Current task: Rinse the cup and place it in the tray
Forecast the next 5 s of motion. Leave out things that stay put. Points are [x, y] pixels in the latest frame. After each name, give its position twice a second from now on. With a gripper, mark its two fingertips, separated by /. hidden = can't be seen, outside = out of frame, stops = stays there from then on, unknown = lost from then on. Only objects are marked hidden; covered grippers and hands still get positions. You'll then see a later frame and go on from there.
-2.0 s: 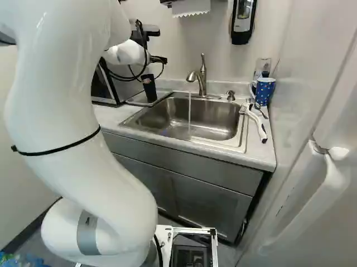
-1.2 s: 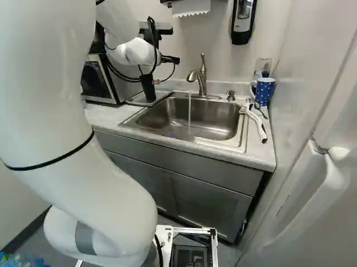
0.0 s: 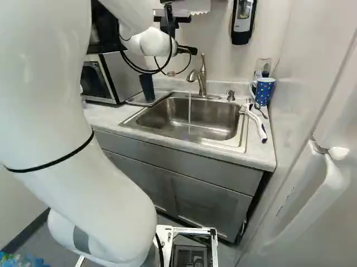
black robot gripper: [196, 52]/[170, 49] [200, 48]/[173, 45] [200, 46]/[174, 44] [202, 47]/[176, 45] [203, 47]/[177, 45] [204, 48]/[177, 46] [204, 49]/[177, 47] [204, 51]/[177, 48] [204, 52]/[176, 50] [202, 55]/[175, 53] [200, 58]/[174, 56]

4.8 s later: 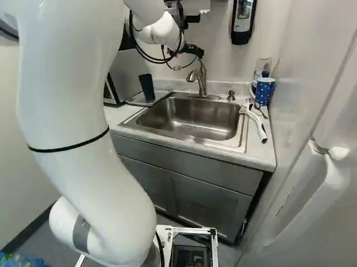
black robot gripper: [201, 57]/[175, 55] [199, 60]/[173, 57] [196, 56]/[170, 53] [191, 55]/[164, 53] [182, 60]/[155, 58] [179, 70]/[151, 67] [178, 80]/[149, 76] [181, 86]/[152, 82] [185, 88]/[157, 83] stops

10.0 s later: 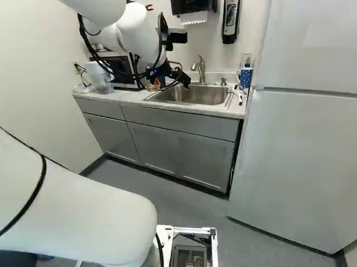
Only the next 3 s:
black robot gripper: [186, 90]/[158, 85] [186, 94]/[158, 90] [185, 100]/[158, 96] [184, 108]/[157, 104] [183, 116]/[155, 113] [180, 123]/[152, 119] [178, 126]/[151, 123]

